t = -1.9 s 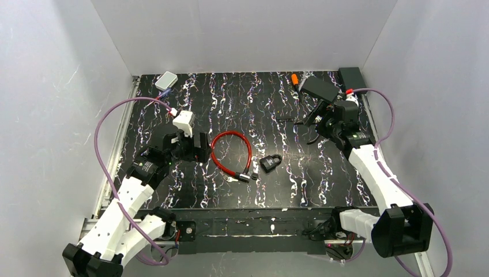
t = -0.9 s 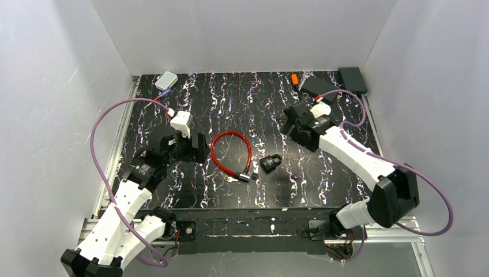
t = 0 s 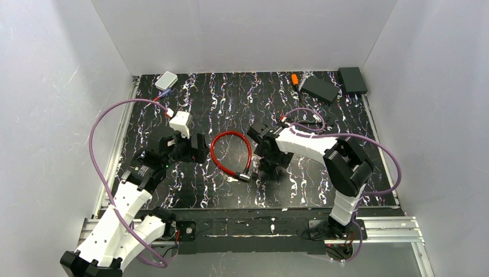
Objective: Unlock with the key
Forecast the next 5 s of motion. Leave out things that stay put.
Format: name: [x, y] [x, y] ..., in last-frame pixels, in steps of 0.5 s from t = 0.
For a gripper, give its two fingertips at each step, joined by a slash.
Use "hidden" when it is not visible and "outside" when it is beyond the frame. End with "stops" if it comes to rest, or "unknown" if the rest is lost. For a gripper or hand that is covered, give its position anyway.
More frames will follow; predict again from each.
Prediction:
black padlock: [270, 162] [270, 164] [264, 152] [268, 146] [271, 146] [278, 162] [284, 170] stops
left gripper: [208, 150]/[208, 152] [208, 150]/[208, 152] [208, 150]/[208, 152] [213, 151]/[213, 153] [219, 152]/[219, 154] [221, 153]/[221, 155] [221, 153]/[221, 155] [221, 153]/[221, 155] [220, 153]/[220, 155] stops
right gripper: [260, 163]/[279, 173] [263, 164]/[272, 170] [259, 148]/[266, 156] [263, 141]/[270, 150] [267, 140]/[273, 149] [273, 157]/[282, 164] [277, 168]/[290, 174] [275, 164]/[294, 175] [269, 156]/[292, 168] [255, 163]/[270, 170] [250, 174]/[259, 177]

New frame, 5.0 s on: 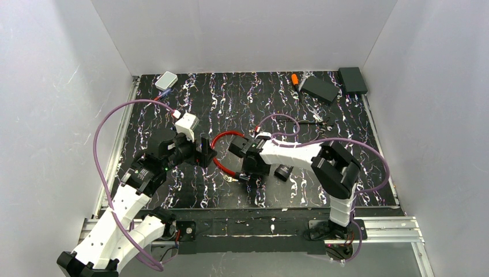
small black-headed key: [255, 178] [255, 178] [255, 178] [255, 178] [254, 171] [257, 160] [260, 150] [258, 144] [254, 144] stops
left gripper: [217, 152]/[217, 154] [216, 152]/[216, 154] [216, 152]/[216, 154] [216, 152]/[216, 154] [216, 152]/[216, 154] [220, 149]/[220, 151] [227, 146]/[227, 148] [239, 144]/[238, 147] [247, 145]/[246, 148] [251, 144]/[250, 148] [251, 142]/[251, 145]
right gripper: [250, 174]/[259, 178] [251, 175]/[258, 178] [252, 175]/[257, 178] [252, 175]/[257, 178] [252, 169]/[256, 171] [256, 158]/[259, 161] [259, 148]/[261, 151] [257, 142]/[259, 145] [253, 142]/[255, 145] stops

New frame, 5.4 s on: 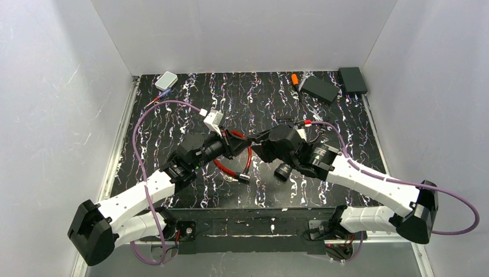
black padlock: [284, 170] [284, 170] [284, 170] [284, 170] [284, 170] [284, 170] [284, 170] [284, 171] [283, 171] [281, 156] [283, 141]
small black-headed key: [251, 140] [242, 137] [226, 122] [219, 126] [217, 128] [217, 131] [221, 134] [221, 134] [221, 134] [224, 134] [233, 134]
left gripper: [251, 141]/[251, 143] [240, 137]/[240, 140] [225, 122]/[225, 125] [218, 126]/[218, 128] [216, 128]/[216, 131] [216, 131]/[216, 133] [220, 133]/[220, 135] [220, 133]/[220, 135] [220, 133]/[220, 135] [223, 133]/[223, 135] [232, 133]/[232, 135]
right gripper: [250, 138]/[252, 142] [260, 129]/[272, 144] [281, 137]/[292, 155] [275, 150]/[292, 165] [271, 156]/[293, 171] [271, 166]/[294, 177] [273, 169]/[293, 178] [276, 170]/[290, 176] [278, 170]/[289, 174] [277, 152]/[286, 158] [280, 136]/[286, 144]

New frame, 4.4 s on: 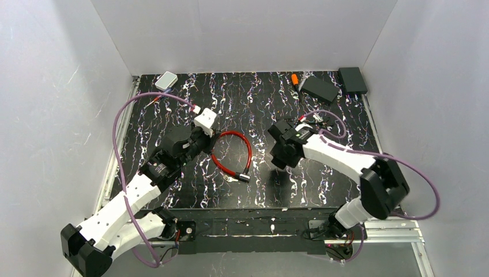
black padlock: [280, 160] [282, 145] [284, 130] [286, 125] [286, 127] [284, 130] stops
small black-headed key: [221, 134] [230, 134] [240, 134] [250, 135] [259, 137] [266, 139] [270, 138] [271, 137] stops
left gripper: [220, 133]/[220, 135] [229, 133]/[229, 135] [239, 133]/[239, 135] [249, 135]/[249, 137] [257, 136]/[257, 139] [264, 138]/[264, 141] [269, 138]/[269, 141] [270, 137]/[270, 140] stops
right gripper: [276, 157]/[286, 162] [279, 141]/[286, 148] [282, 125]/[286, 134] [284, 119]/[287, 129] [284, 121]/[286, 132] [283, 124]/[285, 134] stops

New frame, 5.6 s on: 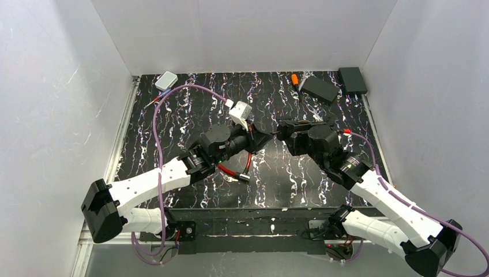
black padlock: [286, 132] [286, 132] [286, 132] [285, 133] [284, 134] [281, 133] [277, 132] stops
small black-headed key: [273, 135] [273, 135] [273, 136] [273, 137] [272, 138] [269, 138] [264, 138] [262, 138] stops
left gripper: [272, 135]/[272, 137] [273, 135]/[273, 137] [272, 136]/[272, 138] [272, 137]/[272, 139] [271, 138]/[271, 140] [268, 138]/[268, 140] [264, 138]/[264, 140] [261, 138]/[261, 140] stops
right gripper: [284, 125]/[287, 136] [285, 125]/[287, 136] [284, 126]/[287, 137] [284, 127]/[286, 138] [283, 128]/[286, 138] [279, 127]/[283, 138] [275, 126]/[279, 136] stops

